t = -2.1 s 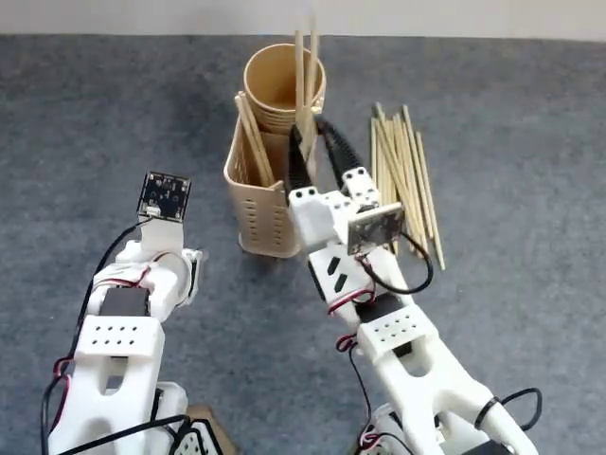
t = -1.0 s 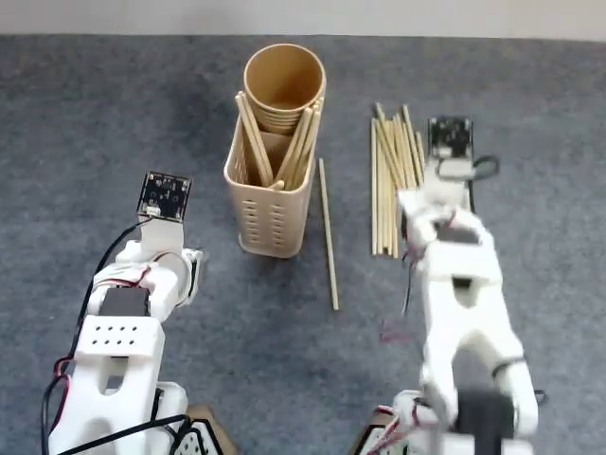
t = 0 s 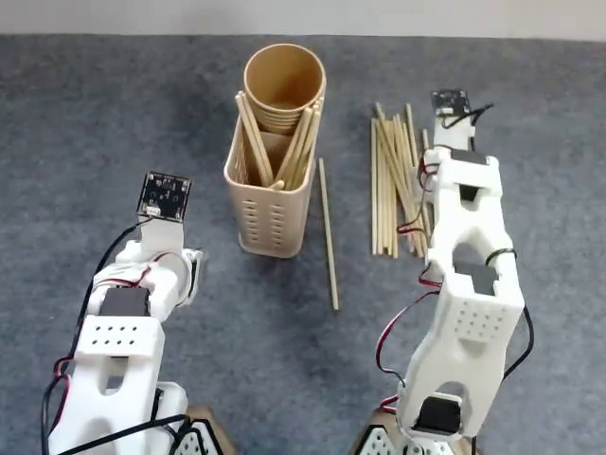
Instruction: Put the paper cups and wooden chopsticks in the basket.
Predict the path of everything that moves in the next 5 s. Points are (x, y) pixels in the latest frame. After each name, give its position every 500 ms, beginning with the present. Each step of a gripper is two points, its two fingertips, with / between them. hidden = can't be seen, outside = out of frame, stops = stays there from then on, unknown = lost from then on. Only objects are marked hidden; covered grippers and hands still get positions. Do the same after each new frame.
beige plastic basket: (274, 178) (274, 178) (274, 178) (274, 178) (274, 178) (274, 178) (274, 178) (274, 178) (274, 178) (282, 177) (291, 175)
stack of paper cups: (284, 88) (284, 88) (284, 88) (284, 88) (284, 88) (284, 88) (284, 88) (284, 88) (284, 88) (294, 88) (305, 87)
pair of wooden chopsticks: (298, 152) (298, 152) (298, 152) (298, 152) (298, 152) (298, 152) (298, 152) (298, 152) (298, 152) (308, 151) (320, 150)
wooden chopstick: (432, 198) (433, 194) (433, 194) hidden hidden hidden (431, 185) (414, 161) (372, 110) (353, 119) (339, 142)
wooden chopstick: (419, 172) (419, 172) (423, 172) (423, 171) (423, 171) (423, 171) (422, 172) (418, 175) (408, 175) stops
right gripper: (426, 188)/(453, 190) (421, 191)/(440, 191) (425, 191)/(436, 191) (428, 161)/(451, 158) (423, 169)/(452, 167) (422, 179)/(447, 178) (422, 184)/(438, 183) (406, 151)/(416, 149) (362, 73)/(373, 70) (338, 76)/(362, 71) (319, 100)/(358, 93)

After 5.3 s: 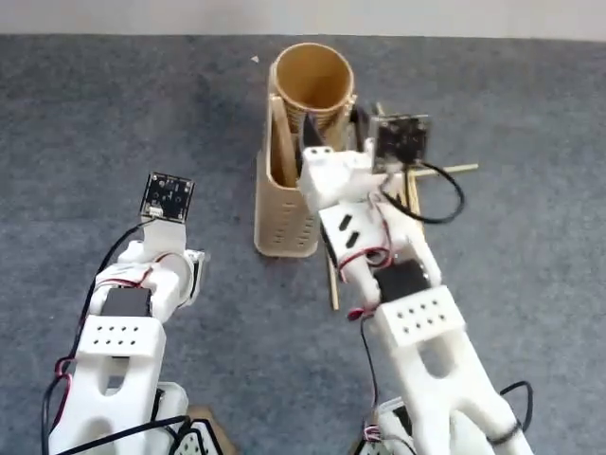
beige plastic basket: (297, 174) (285, 179) stops
stack of paper cups: (312, 87) (287, 89) stops
pair of wooden chopsticks: (327, 149) (305, 152) stops
wooden chopstick: (331, 156) (314, 164) stops
wooden chopstick: (406, 175) (406, 175) (406, 175) (406, 175) (406, 174) (406, 173) (406, 173) (421, 186) (436, 112) (412, 38) (320, 64)
right gripper: (308, 115)/(356, 106) (389, 113)/(439, 116) (423, 183)/(458, 194) (420, 180)/(449, 196) (424, 162)/(454, 175) (428, 144)/(460, 155) (426, 161)/(445, 188) (424, 177)/(432, 186) (442, 102)/(449, 110) (415, 27)/(425, 32) (323, 15)/(336, 17)

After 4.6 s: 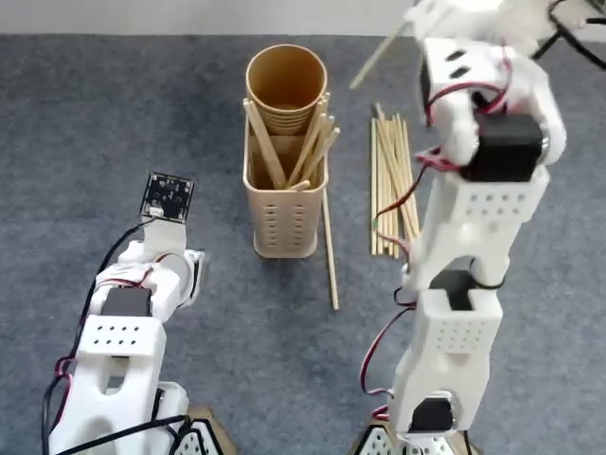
wooden chopstick: (405, 23) (299, 74) (309, 19) hidden hidden (312, 171) stops
wooden chopstick: (400, 188) hidden hidden hidden hidden (400, 188) (400, 188) (400, 188) (400, 188) (403, 187) (412, 182)
right gripper: (408, 11)/(418, 16) (302, 16)/(315, 17) (305, 3)/(318, 2) (304, 5)/(330, 3) (316, 16)/(352, 13) (383, 60)/(419, 59) (400, 107)/(433, 104) (405, 156)/(434, 148) (407, 195)/(433, 185) (400, 194)/(423, 187) (411, 187)/(428, 181)

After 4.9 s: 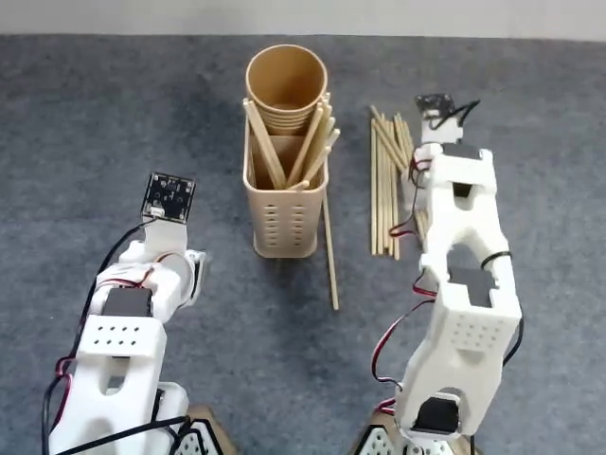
wooden chopstick: (411, 182) (416, 182) (420, 185) (411, 98) (356, 64) (244, 68) hidden (294, 300) stops
wooden chopstick: (407, 169) (412, 171) (416, 168) (422, 109) (357, 197) (349, 235) stops
pair of wooden chopsticks: (414, 182) (416, 181) (419, 172) (423, 91) (357, 56) (271, 67) (276, 84) (262, 132) (256, 152) stops
right gripper: (410, 187)/(428, 181) (413, 187)/(427, 182) (416, 186)/(428, 181) (419, 126)/(431, 125) (351, 85)/(364, 81) (263, 103)/(277, 99) (271, 110)/(291, 105) (277, 122)/(307, 113) (336, 152)/(370, 144) (391, 187)/(422, 183) (392, 205)/(412, 201)

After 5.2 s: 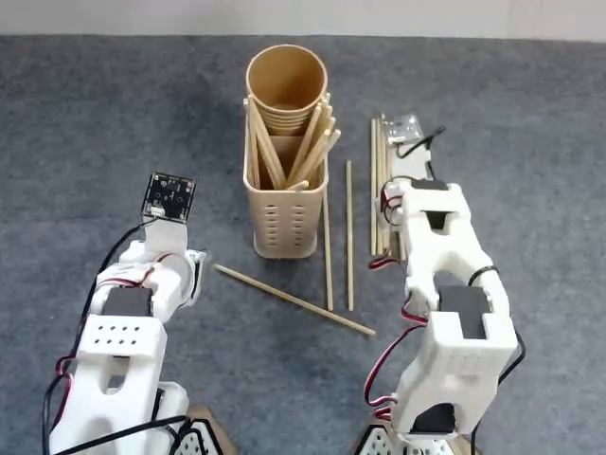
bundle of wooden chopsticks: (401, 190) (425, 99) (365, 73) (302, 78) (310, 130) (305, 159) stops
pair of wooden chopsticks: (386, 184) (386, 184) hidden hidden (386, 184) (386, 184) (386, 184) (406, 144) (426, 104) (400, 67) (320, 57)
right gripper: (395, 207)/(408, 204) (415, 150)/(428, 149) (354, 110)/(369, 108) (288, 86)/(311, 81) (310, 109)/(353, 100) (397, 138)/(436, 135) (382, 209)/(410, 206) (398, 182)/(420, 181) (414, 155)/(430, 155) (387, 108)/(402, 108) (310, 75)/(329, 72)

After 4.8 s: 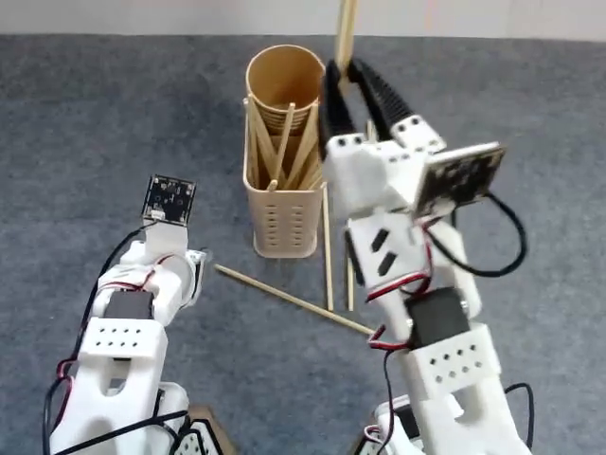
pair of wooden chopsticks: (344, 47) (285, 71) (299, 147) (301, 149) stops
pair of wooden chopsticks: (374, 186) (374, 186) (374, 186) (374, 186) (374, 186) (376, 186) (381, 179) (357, 152) (333, 124) (314, 103) (313, 105)
right gripper: (331, 63)/(352, 60) (278, 95)/(294, 90) (286, 91)/(309, 82) (314, 130)/(336, 123) (342, 168)/(363, 163) (368, 198)/(387, 194) (375, 186)/(389, 184) (349, 153)/(371, 148) (323, 119)/(353, 113) (308, 87)/(342, 80) (339, 58)/(362, 54)

